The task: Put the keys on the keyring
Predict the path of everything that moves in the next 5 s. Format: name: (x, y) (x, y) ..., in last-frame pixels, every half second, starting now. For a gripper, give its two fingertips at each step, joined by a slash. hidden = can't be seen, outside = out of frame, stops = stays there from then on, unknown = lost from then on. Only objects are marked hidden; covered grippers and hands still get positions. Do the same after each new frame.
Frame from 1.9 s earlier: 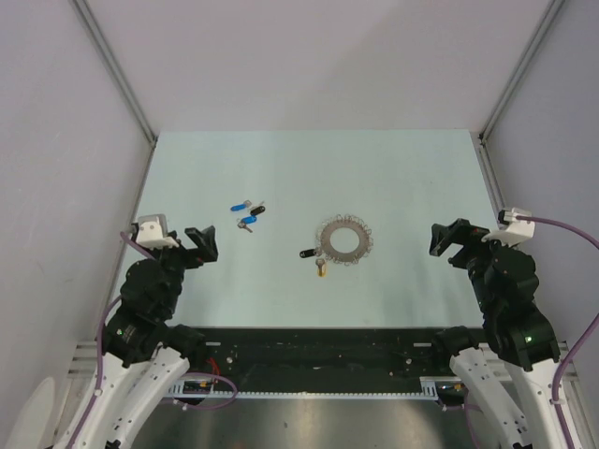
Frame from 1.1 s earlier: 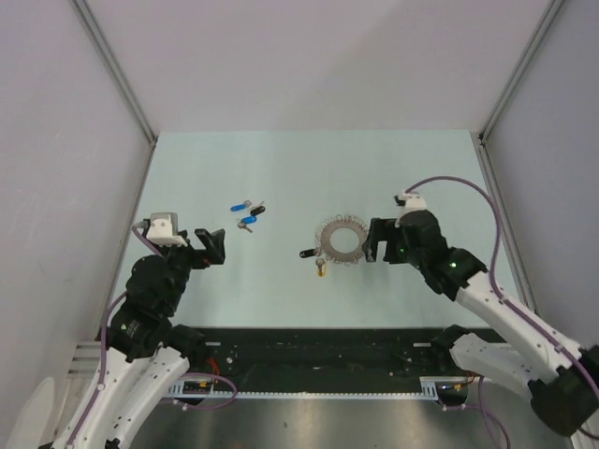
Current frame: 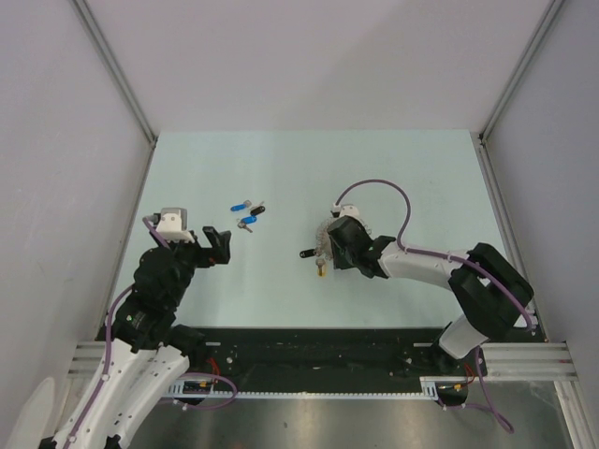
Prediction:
metal keyring disc with attached keys: (343, 240) (345, 238) (347, 237) (347, 237) (347, 237) (346, 237) (340, 240) (322, 250) (318, 252) (318, 259) (316, 262)
robot's left gripper: (195, 231)/(228, 231) (195, 231)/(229, 231) (195, 231)/(229, 231) (197, 231)/(230, 231) (197, 231)/(230, 231) (197, 231)/(230, 231) (199, 231)/(232, 232) (240, 222)/(266, 238) (282, 208)/(296, 233) (302, 224)/(305, 241) (308, 237)/(309, 247)
robot's right gripper: (335, 259)/(342, 257) (337, 261)/(339, 260) (342, 256)/(344, 256) (351, 248)/(355, 248) (349, 255)/(353, 254) (348, 255)/(350, 255) (342, 248)/(342, 248) (318, 241)/(318, 241) (322, 232)/(322, 232) (320, 235)/(320, 235) (317, 241)/(317, 241)

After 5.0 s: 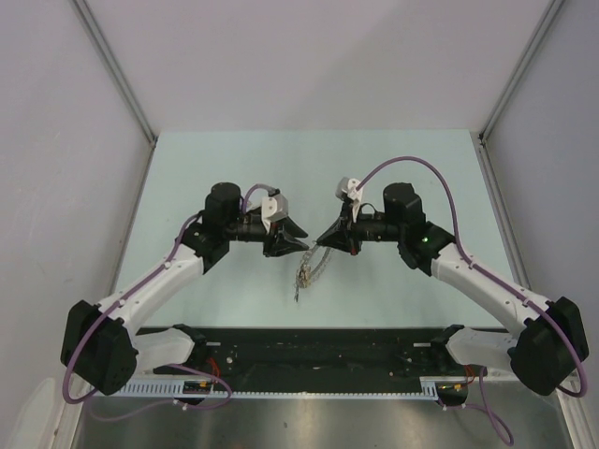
metal keyring disc with attached keys: (316, 262) (317, 248) (313, 264) (296, 263) (290, 260) (294, 258) (297, 255) stops
robot's left gripper: (309, 237)/(309, 247) (314, 246)/(314, 249) (308, 246)/(308, 246) (288, 239)/(288, 239) (279, 244)/(279, 244) (303, 241)/(303, 241) (323, 255)/(323, 255) (326, 264)/(327, 265) (330, 245)/(336, 260) (282, 213)/(301, 230) (241, 214)/(268, 231)
robot's right gripper: (317, 241)/(317, 241) (315, 244)/(315, 244) (317, 243)/(320, 237) (312, 248)/(328, 223) (312, 251)/(323, 232) (337, 243)/(356, 227) (356, 247)/(379, 236) (361, 247)/(384, 237) (361, 249)/(386, 239) (347, 259)/(368, 246) (336, 262)/(343, 257)

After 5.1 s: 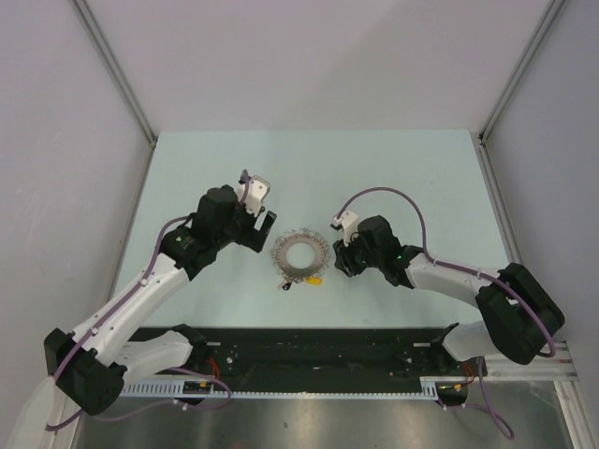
key with blue tag: hidden (247, 223) (247, 223) (247, 223) hidden (247, 223) (247, 223) (247, 223) (247, 223) (246, 222) (269, 212)
robot's left gripper: (240, 214)/(267, 230) (232, 212)/(262, 228) (232, 211)/(261, 228) (232, 213)/(261, 229) (233, 215)/(261, 230) (232, 223)/(254, 221) (231, 219)/(239, 214) (235, 220)/(239, 217) (238, 220)/(240, 219) (238, 219)/(238, 219) (261, 200)/(261, 200)
robot's right gripper: (335, 264)/(341, 259) (328, 272)/(333, 265) (326, 268)/(331, 261) (326, 266)/(330, 261) (323, 269)/(334, 256) (336, 242)/(359, 231) (360, 240)/(388, 235) (362, 239)/(390, 235) (362, 239)/(390, 234) (360, 238)/(388, 233) (345, 247)/(367, 233)

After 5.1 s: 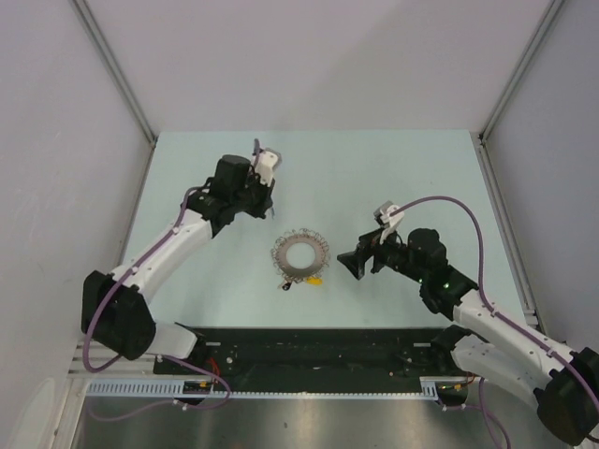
key with blue tag: (271, 210) (301, 247) (310, 253) (319, 260) (320, 266) (320, 267) (324, 261) (324, 259) (322, 259) stops
robot's left gripper: (271, 203)/(271, 203) (301, 239)/(301, 239) (313, 252)/(313, 252) (320, 258)/(320, 258) (322, 262)/(322, 262) (322, 261)/(322, 262) (306, 241)/(310, 254) (309, 238)/(311, 245) (314, 246)/(314, 248) (317, 250)/(317, 251) (319, 252)/(319, 252)
robot's right gripper: (339, 255)/(359, 237) (327, 257)/(336, 239) (323, 259)/(326, 247) (321, 263)/(323, 252) (320, 263)/(321, 259) (320, 262)/(320, 262) (326, 252)/(326, 252) stops

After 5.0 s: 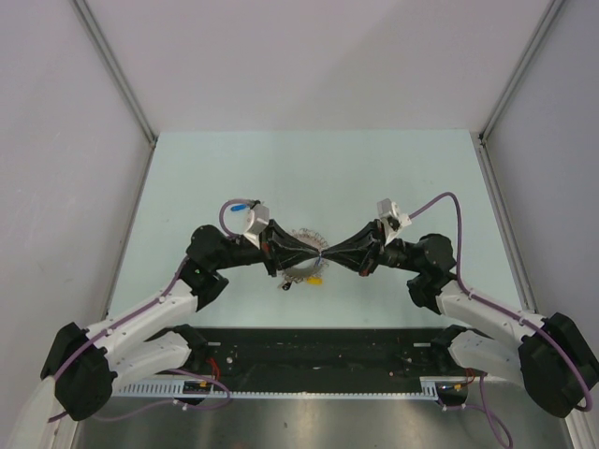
key with blue tag: (318, 261) (316, 263) (310, 286) (309, 291) hidden hidden hidden hidden hidden (325, 260) (329, 259)
robot's left gripper: (319, 252)/(319, 252) (318, 253)/(318, 253) (308, 244)/(308, 244) (269, 233)/(286, 244) (208, 228)/(241, 229) (195, 228)/(229, 227) (195, 228)/(228, 226) (195, 228)/(229, 227) (204, 228)/(237, 231) (241, 227)/(266, 243) (277, 238)/(291, 267)
robot's right gripper: (322, 252)/(322, 252) (320, 254)/(321, 253) (327, 255)/(330, 244) (318, 276)/(326, 266) (301, 290)/(307, 281) (298, 293)/(302, 286) (302, 289)/(305, 285) (307, 287)/(307, 287) (304, 277)/(304, 277) (328, 247)/(328, 247) (330, 251)/(330, 251)

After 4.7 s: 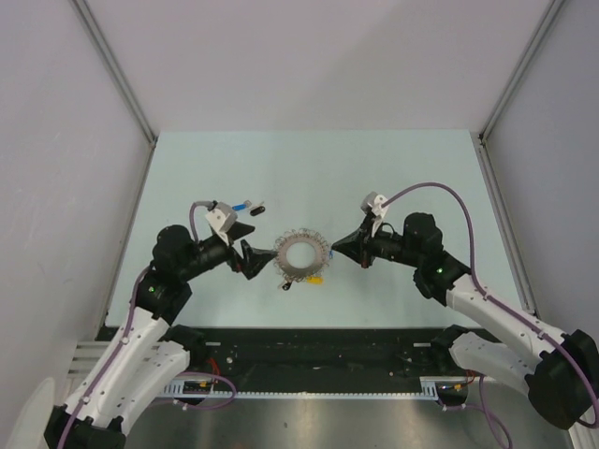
key with blue tag: (331, 254) (328, 263) (328, 265) (326, 267) (325, 270) stops
robot's left gripper: (256, 229)/(276, 251) (288, 241)/(298, 270) (314, 251)/(316, 266) (325, 261)/(325, 268) (325, 266)/(325, 266) (320, 269)/(320, 269) (321, 265)/(321, 265) stops
robot's right gripper: (332, 245)/(332, 245) (329, 254)/(329, 254) (329, 256)/(329, 256) (328, 259)/(328, 259) (327, 262)/(327, 262) (330, 261)/(331, 255) (328, 265)/(328, 259) (324, 266)/(324, 262) stops

